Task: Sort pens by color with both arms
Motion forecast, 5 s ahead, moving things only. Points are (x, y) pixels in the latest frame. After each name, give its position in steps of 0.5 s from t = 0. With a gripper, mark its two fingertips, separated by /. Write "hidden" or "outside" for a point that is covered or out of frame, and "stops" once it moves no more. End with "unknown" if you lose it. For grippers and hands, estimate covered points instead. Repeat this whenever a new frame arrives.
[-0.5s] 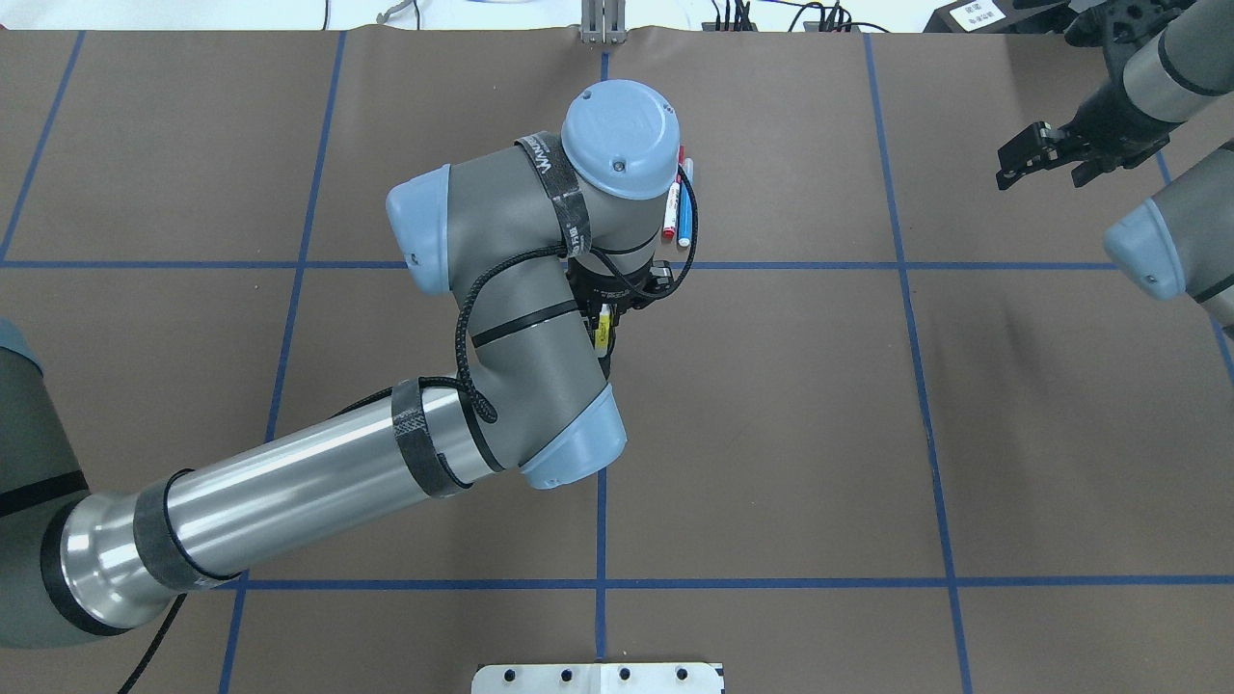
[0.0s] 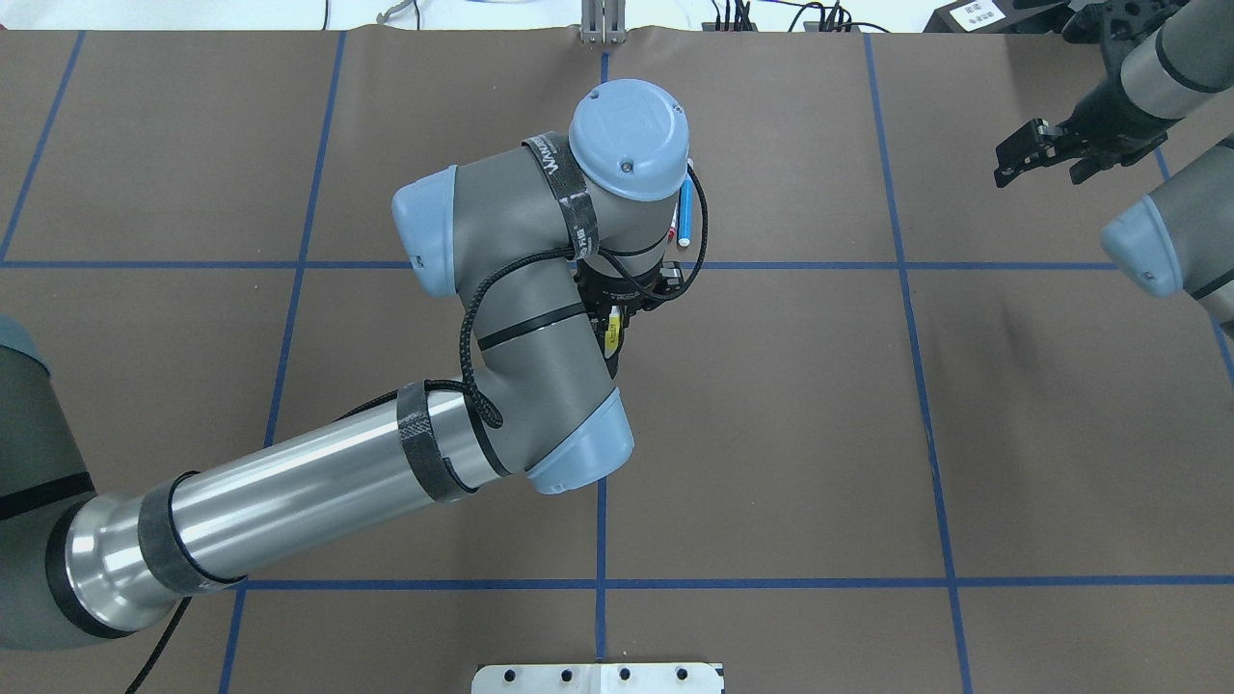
yellow marker pen: (613, 334) (624, 310) (631, 279) (605, 189) (584, 136) (576, 141) (574, 148) (585, 160) hidden hidden hidden
robot's left gripper: (606, 323)/(621, 320) (621, 326)/(636, 323) (624, 274)/(641, 270) (595, 187)/(612, 182) (576, 122)/(591, 118) (576, 119)/(589, 114) (565, 141)/(577, 136) (577, 147)/(589, 142) (584, 155)/(596, 150) (575, 161)/(637, 143) (554, 146)/(627, 139)
robot's right gripper: (1000, 182)/(1070, 178) (998, 180)/(1068, 176) (993, 175)/(1064, 171) (991, 171)/(1062, 168) (993, 156)/(1065, 152) (995, 151)/(1068, 147) (995, 152)/(1069, 147) (996, 153)/(1069, 148) (995, 153)/(1068, 148) (993, 153)/(1066, 149) (992, 143)/(1065, 138)

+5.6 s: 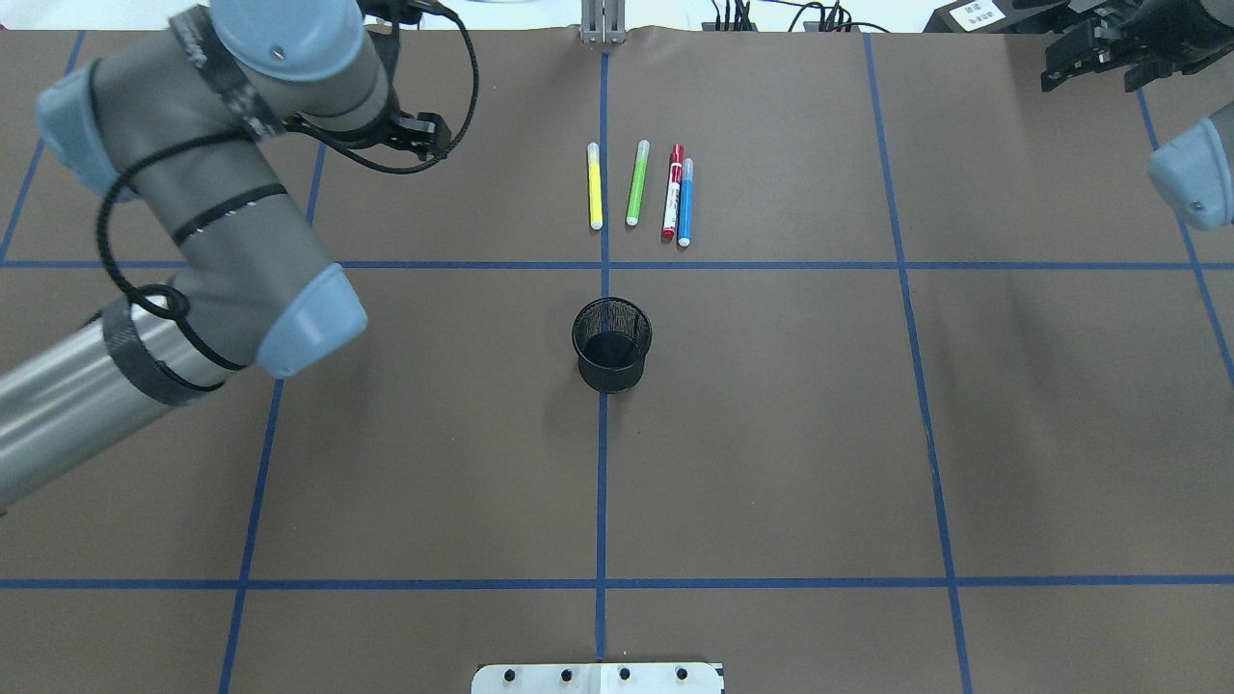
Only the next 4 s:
robot's left gripper: (341, 131)/(424, 151) (79, 144)/(166, 169) outside outside outside outside outside stops
robot's right gripper: (1047, 87)/(1124, 86) (1122, 106)/(1200, 104) (1206, 135)/outside outside outside outside stops

